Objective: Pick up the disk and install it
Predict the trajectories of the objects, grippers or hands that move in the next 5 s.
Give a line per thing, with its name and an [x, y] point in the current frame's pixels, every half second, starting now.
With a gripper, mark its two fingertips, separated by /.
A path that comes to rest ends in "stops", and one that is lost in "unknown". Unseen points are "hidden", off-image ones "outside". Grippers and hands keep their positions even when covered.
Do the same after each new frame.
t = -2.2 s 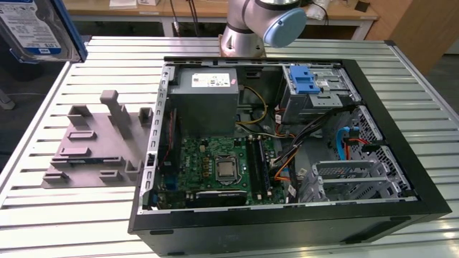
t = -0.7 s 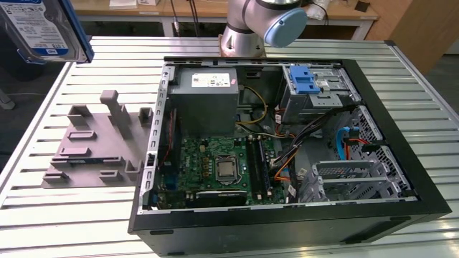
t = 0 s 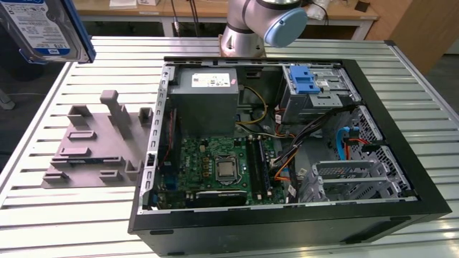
hard disk in blue caddy: [42, 20] [43, 20] [43, 20] [45, 20] [46, 20] [47, 20] [48, 20] [49, 20] [50, 20] stops

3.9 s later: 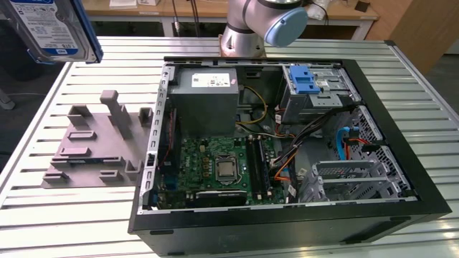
hard disk in blue caddy: [50, 20] [52, 20] [53, 20] [55, 20] [56, 20] [58, 20] [60, 20] [61, 20] [62, 20] [62, 21] [61, 24]

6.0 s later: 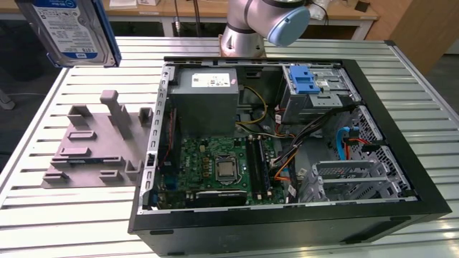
hard disk in blue caddy: [70, 25] [71, 25] [72, 25] [72, 25] [73, 25] [74, 25] [75, 25] [76, 25] stops

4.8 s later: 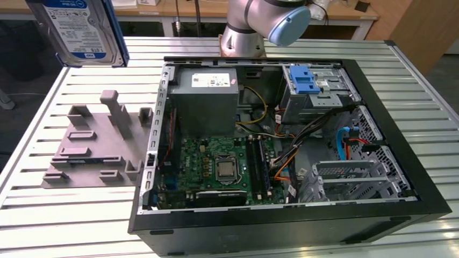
hard disk in blue caddy: [79, 25] [80, 25] [81, 25] [82, 25] [83, 25] [84, 25] [86, 25] [87, 25] [88, 25] stops

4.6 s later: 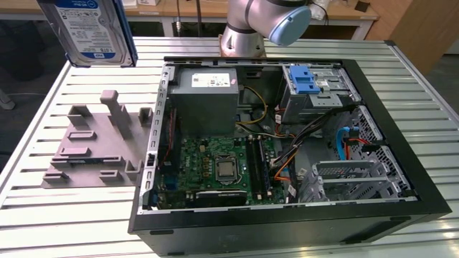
hard disk in blue caddy: [90, 25] [91, 25] [93, 25] [94, 25] [94, 25] [97, 25] [98, 26] [99, 28] [105, 29] [111, 29] [117, 29]
robot gripper: outside outside outside [52, 1]/[124, 1] [52, 1]/[124, 1] [55, 1]/[127, 1] [57, 3]/[128, 2] [58, 4]/[129, 4] [65, 5]/[135, 4] [72, 6]/[141, 5] [78, 6]/[146, 5]

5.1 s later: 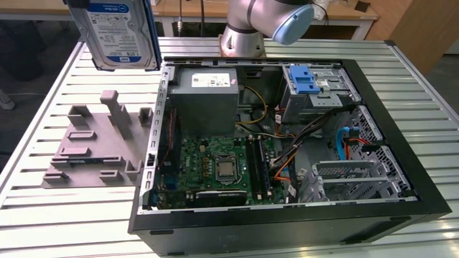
hard disk in blue caddy: [118, 29] [119, 29] [121, 29] [123, 29] [125, 29] [127, 29] [129, 29] [131, 29] [133, 29] stops
robot gripper: [80, 6]/[147, 5] [82, 6]/[149, 5] [84, 6]/[151, 5] [86, 6]/[153, 5] [88, 6]/[155, 5] [91, 6]/[157, 5] [93, 6]/[159, 5] [95, 6]/[161, 5] [98, 6]/[164, 5] [101, 6]/[166, 5] [103, 6]/[168, 5]

